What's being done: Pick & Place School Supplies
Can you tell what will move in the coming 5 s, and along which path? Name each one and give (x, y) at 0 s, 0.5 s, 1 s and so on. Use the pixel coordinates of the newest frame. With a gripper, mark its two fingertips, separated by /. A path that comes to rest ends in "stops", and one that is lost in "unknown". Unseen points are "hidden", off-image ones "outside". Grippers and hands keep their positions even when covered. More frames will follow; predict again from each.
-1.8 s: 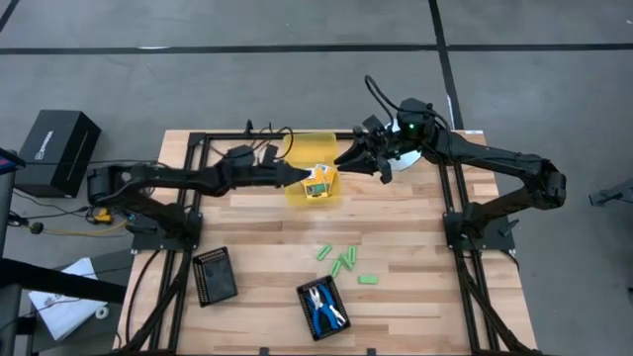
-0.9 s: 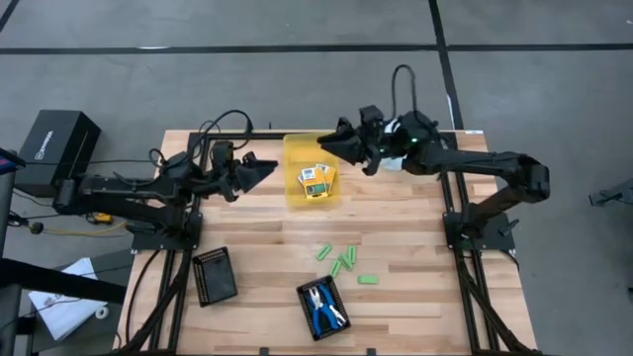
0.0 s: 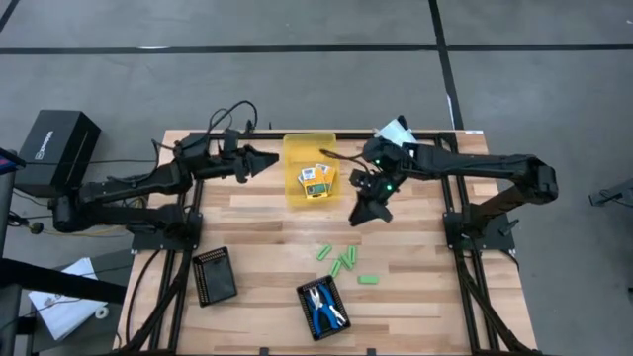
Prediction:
empty black mesh basket: (215, 276) (215, 276) (215, 276) (215, 276) (230, 271) (252, 258) (257, 255) stops
robot's left gripper: (279, 157)/(279, 159) (261, 221)/(261, 221) (213, 248)/(213, 249) (219, 262)/(219, 262) (240, 265)/(240, 265) (270, 238)/(270, 238) (296, 208)/(296, 209) (292, 170)/(293, 173) (293, 177)/(293, 180) stops
robot's right gripper: (351, 226)/(350, 222) (354, 214)/(352, 209) (351, 202)/(349, 197) (350, 202)/(349, 197) (350, 201)/(349, 197) (349, 201)/(348, 197) (345, 203)/(343, 201) (347, 232)/(349, 228) (338, 253)/(342, 250) stops

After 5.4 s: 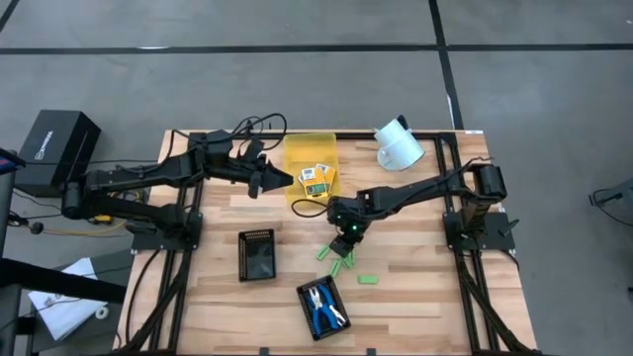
robot's right gripper: (338, 254)/(342, 250) (319, 262)/(322, 258) (336, 259)/(340, 254) (341, 259)/(344, 254) (339, 268)/(343, 263) (336, 259)/(336, 259) (328, 236)/(328, 236) (344, 249)/(344, 249) (349, 255)/(349, 255) (353, 250)/(353, 250) (353, 251)/(353, 251)

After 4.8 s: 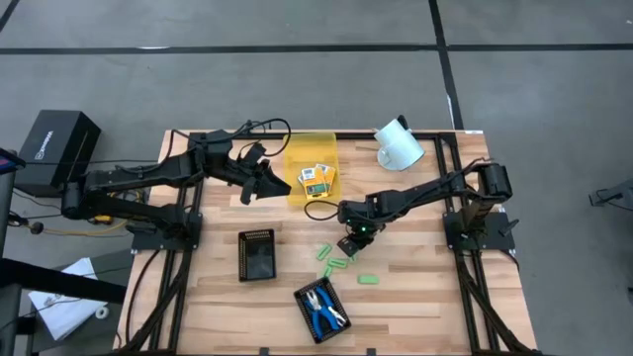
robot's right gripper: (352, 250)/(352, 250) (354, 251)/(354, 251) (354, 253)/(354, 253) (355, 249)/(357, 248) (355, 249)/(357, 248) (341, 243)/(344, 242) (343, 242)/(345, 241) (349, 251)/(351, 250) (341, 245)/(343, 244) (357, 237)/(358, 234) (373, 286)/(373, 281)

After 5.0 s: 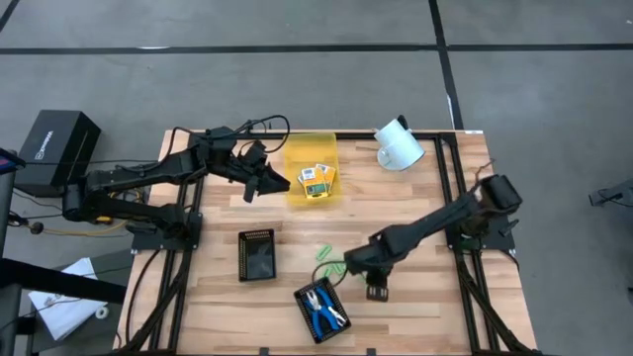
robot's left gripper: (290, 184)/(289, 188) (290, 185)/(289, 189) (290, 185)/(289, 189) (289, 186)/(289, 190) (289, 186)/(288, 190) (289, 186)/(288, 190) (288, 189)/(287, 193) (288, 188)/(287, 193) (289, 185)/(289, 190) (290, 184)/(289, 189) (285, 195)/(284, 200)
robot's right gripper: (373, 286)/(373, 281) (362, 290)/(363, 280) (361, 282)/(363, 272) (361, 288)/(361, 278) (363, 283)/(364, 273) (363, 279)/(363, 269) (362, 274)/(363, 272) (367, 264)/(367, 262) (354, 246)/(354, 244) (305, 232)/(305, 230) (281, 246)/(281, 246)

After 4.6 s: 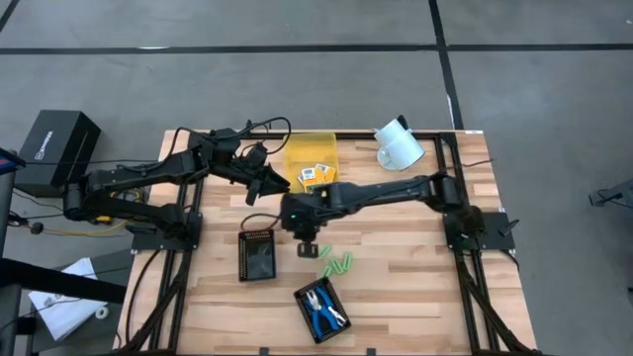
robot's left gripper: (290, 184)/(289, 189) (282, 197)/(281, 202) (282, 194)/(282, 198) (282, 214)/(282, 219) (280, 238)/(283, 247) (290, 232)/(295, 239) (285, 237)/(291, 244) (285, 246)/(291, 254) (291, 244)/(296, 253) stops
robot's right gripper: (295, 236)/(295, 235) (280, 247)/(280, 246) (289, 247)/(289, 247) (310, 211)/(310, 211) (337, 170)/(337, 170) (341, 164)/(341, 164) (351, 151)/(351, 151) (357, 144)/(357, 144) (362, 135)/(362, 135) (365, 120)/(365, 120) (367, 112)/(367, 112)

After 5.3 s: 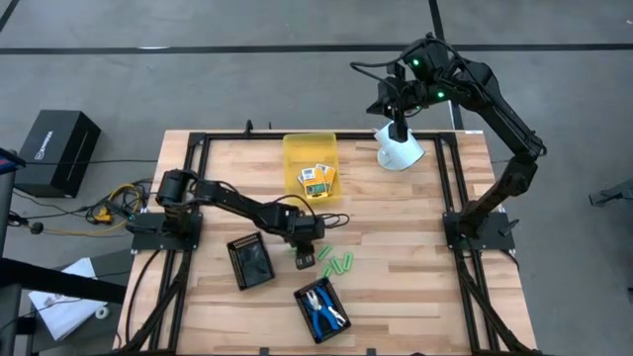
empty black mesh basket: (250, 260) (250, 260) (250, 260) (243, 264) (238, 266) stops
robot's left gripper: (306, 242)/(308, 250) (303, 246)/(305, 254) (302, 249)/(304, 258) (267, 257)/(270, 265) (268, 254)/(272, 262) (279, 253)/(282, 261) (288, 250)/(291, 257) (289, 245)/(290, 253) (291, 242)/(292, 252) (301, 240)/(303, 252) (303, 252)/(304, 264)

